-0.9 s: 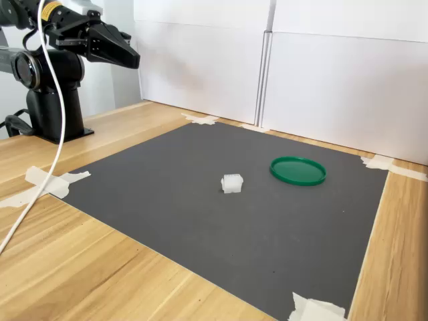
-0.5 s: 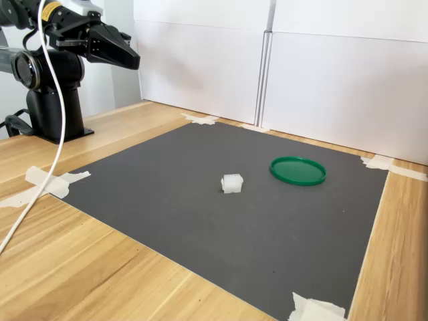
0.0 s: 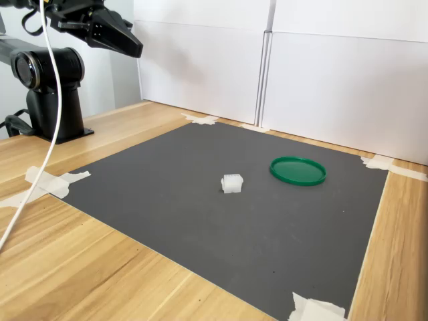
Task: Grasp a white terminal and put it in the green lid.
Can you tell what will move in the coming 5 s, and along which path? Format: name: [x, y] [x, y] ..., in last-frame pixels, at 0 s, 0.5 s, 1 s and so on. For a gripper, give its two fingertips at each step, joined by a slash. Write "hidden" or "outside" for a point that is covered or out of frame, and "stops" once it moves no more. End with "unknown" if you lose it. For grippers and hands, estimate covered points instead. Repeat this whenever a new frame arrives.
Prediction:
white terminal block: [232, 183] [232, 183] [232, 183] [232, 183] [232, 183] [232, 183] [232, 183] [232, 183] [232, 183] [233, 184] [241, 180]
black robot gripper: [140, 51]/[140, 49] [180, 54]/[179, 53] [212, 61]/[209, 59] [215, 79]/[209, 77] [221, 84]/[213, 79] [235, 86]/[221, 76] [231, 130]/[213, 118] [231, 170]/[215, 152] [235, 186]/[219, 167] [236, 195]/[224, 179] [241, 187]/[236, 180]

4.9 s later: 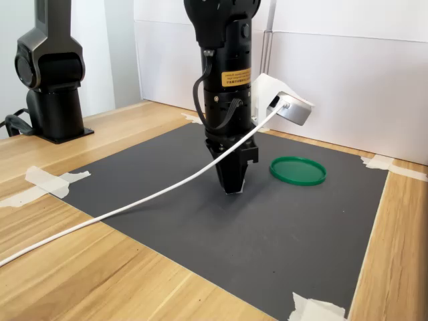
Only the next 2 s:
white terminal block: [233, 185] [269, 163] [296, 149] [291, 163] [291, 163]
black robot gripper: [234, 192]/[229, 185] [271, 169]/[265, 164] [300, 153]/[292, 150] [298, 165]/[287, 159] outside

